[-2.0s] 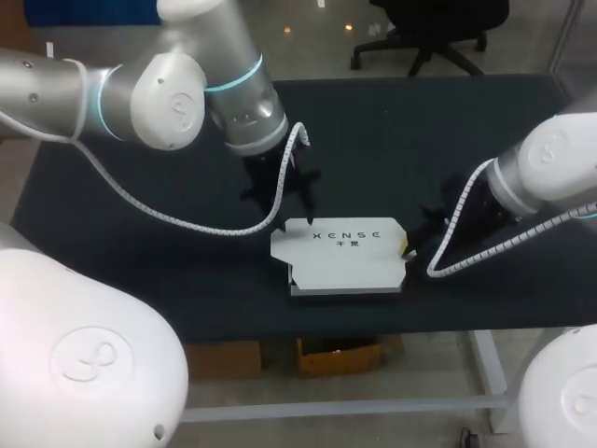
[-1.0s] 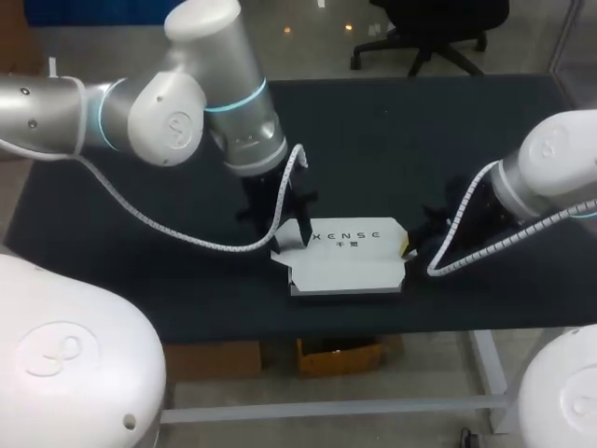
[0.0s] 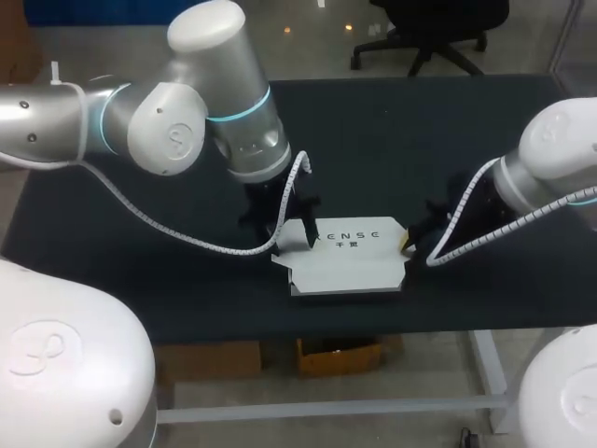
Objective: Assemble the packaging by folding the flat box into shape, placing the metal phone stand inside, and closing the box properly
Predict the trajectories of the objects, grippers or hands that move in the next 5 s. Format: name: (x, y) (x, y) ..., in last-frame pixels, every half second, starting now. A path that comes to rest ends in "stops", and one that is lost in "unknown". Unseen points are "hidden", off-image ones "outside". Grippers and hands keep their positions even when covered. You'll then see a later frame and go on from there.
robot's left gripper: (292, 242) (293, 242) (292, 243) (292, 244) (292, 247) (293, 249) (294, 251) (295, 252) (291, 254) stops

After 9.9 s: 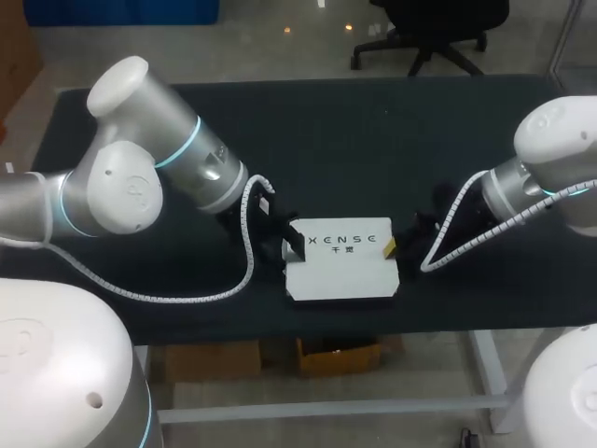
robot's left gripper: (291, 256) (291, 254) (290, 252) (291, 250) (291, 248) (291, 246) (291, 242) (291, 239) (290, 236) (291, 234) (291, 231)
robot's right gripper: (398, 258) (398, 256) (397, 254) (397, 250) (397, 252) (397, 249) (395, 246) (395, 244) stops

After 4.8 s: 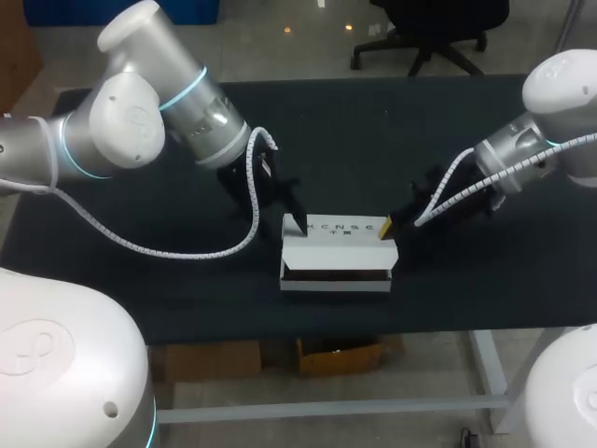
robot's left gripper: (291, 233) (291, 230) (291, 227) (290, 225) (289, 222) (290, 218) (291, 215) (289, 214) (289, 213) (289, 211) (291, 209)
robot's right gripper: (394, 241) (393, 238) (393, 235) (392, 233) (392, 231) (392, 229) (393, 228) (392, 225) (391, 223) (390, 220) (389, 218)

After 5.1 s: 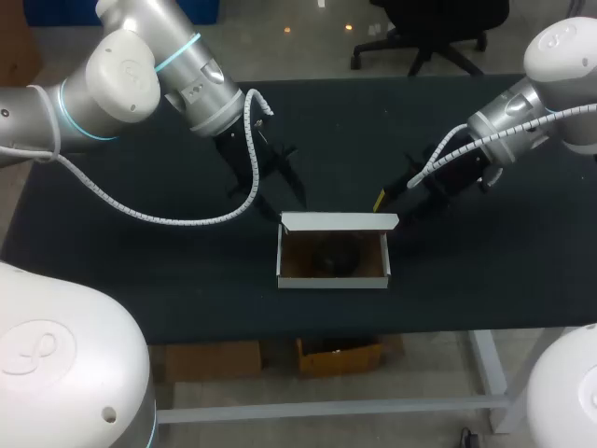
robot's left gripper: (291, 208) (291, 208) (288, 214) (286, 218) (285, 219) (285, 222) (284, 225) (283, 222) (285, 217) (289, 215) (294, 215)
robot's right gripper: (389, 218) (387, 218) (385, 222) (387, 225) (388, 228) (386, 232) (387, 237) stops

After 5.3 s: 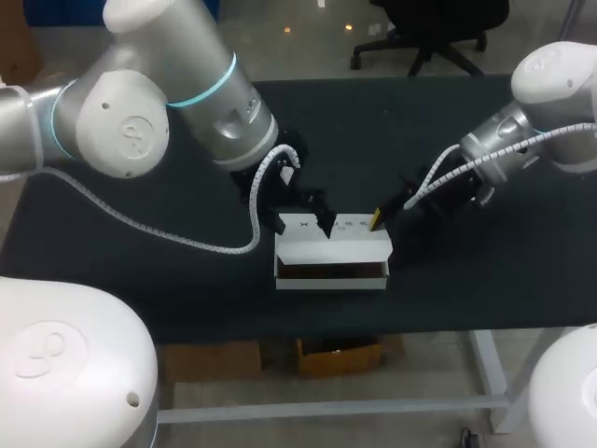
robot's left gripper: (303, 225) (306, 226) (300, 224) (303, 221) (311, 222) (308, 228) (305, 230) (308, 233) (307, 237) stops

